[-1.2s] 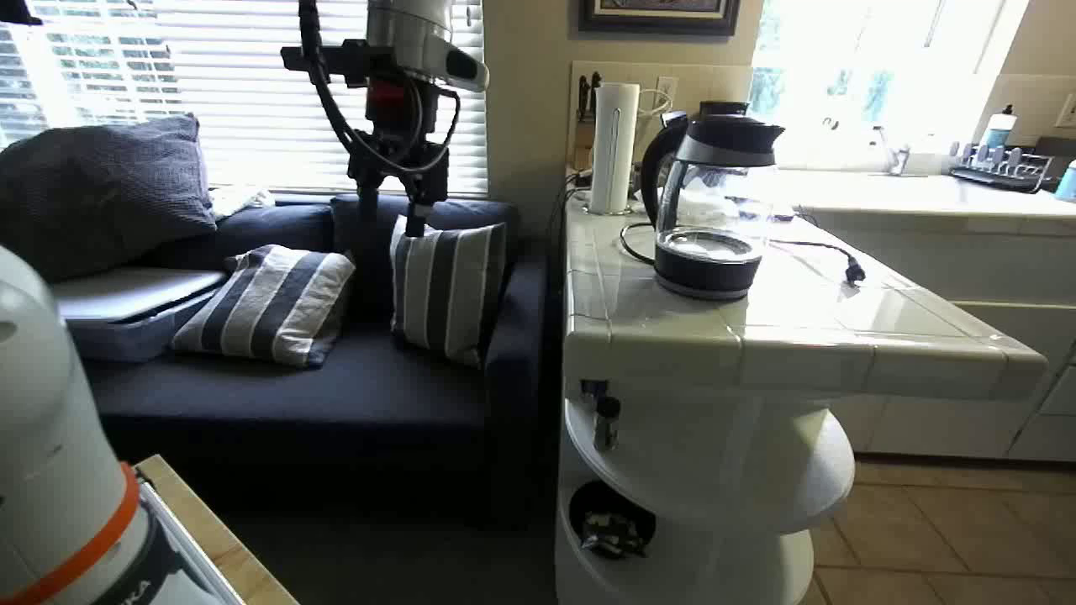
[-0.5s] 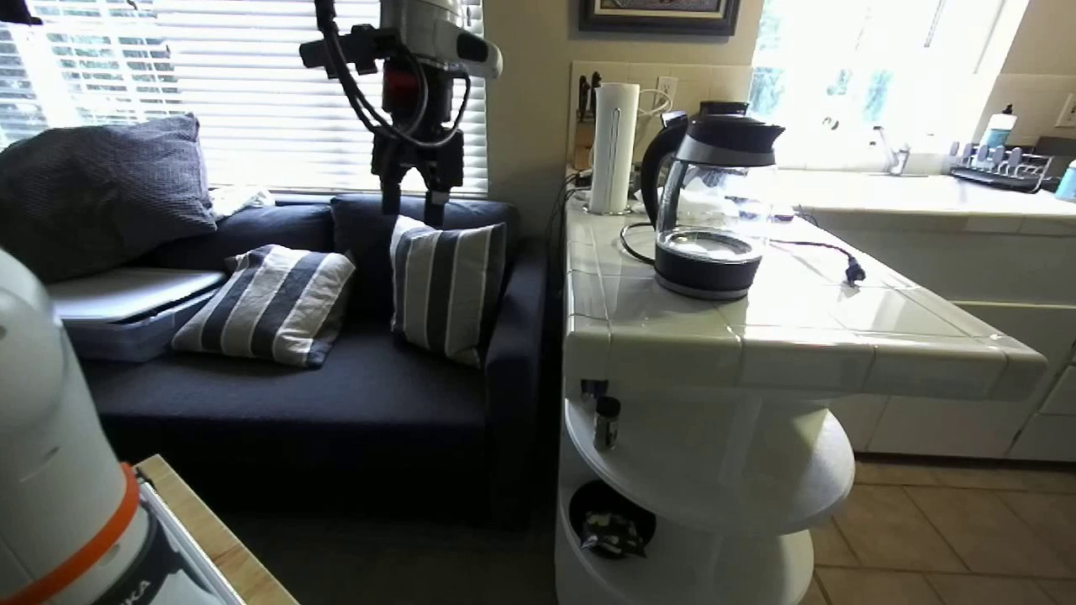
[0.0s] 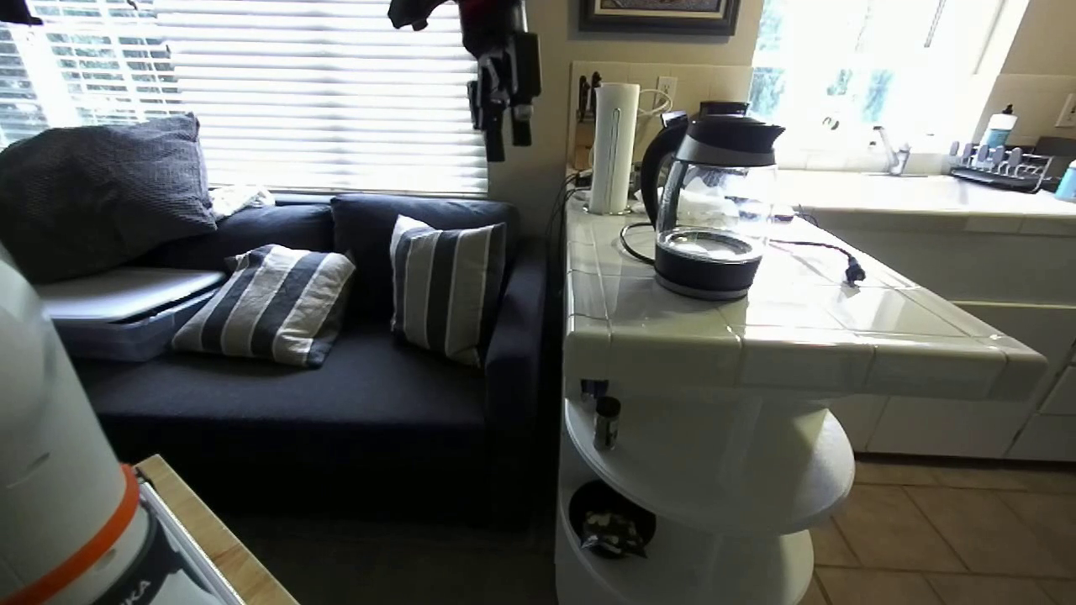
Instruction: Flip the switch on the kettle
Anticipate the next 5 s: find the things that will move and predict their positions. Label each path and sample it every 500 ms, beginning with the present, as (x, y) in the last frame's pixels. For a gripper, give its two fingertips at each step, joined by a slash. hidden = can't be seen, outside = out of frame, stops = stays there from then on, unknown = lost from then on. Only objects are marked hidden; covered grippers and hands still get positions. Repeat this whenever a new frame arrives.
gripper: (526, 143)/(501, 160) (589, 99)/(586, 107) (618, 91)/(618, 91) (622, 91)/(622, 91) (631, 87)/(631, 87) (644, 105)/(644, 105) (659, 112)/(658, 113) (662, 124)/(662, 124) (667, 127)/(667, 127) stops

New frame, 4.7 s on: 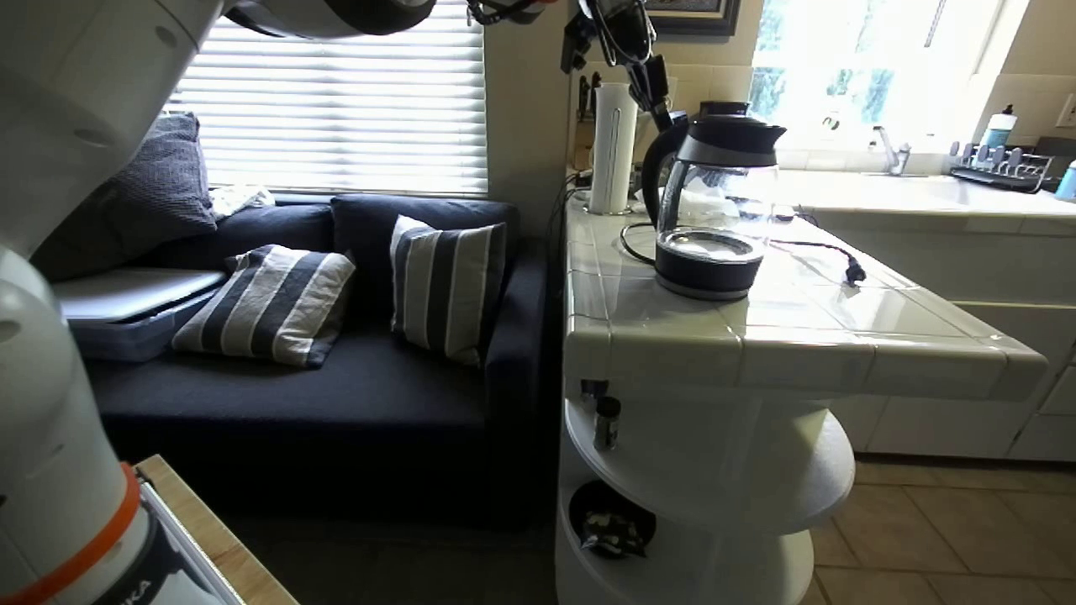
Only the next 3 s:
gripper: (669, 127)/(669, 127) (672, 127)/(672, 127) (671, 126)/(671, 126) (656, 113)/(656, 113) (629, 90)/(626, 95) (583, 50)/(565, 56) (591, 34)/(563, 39)

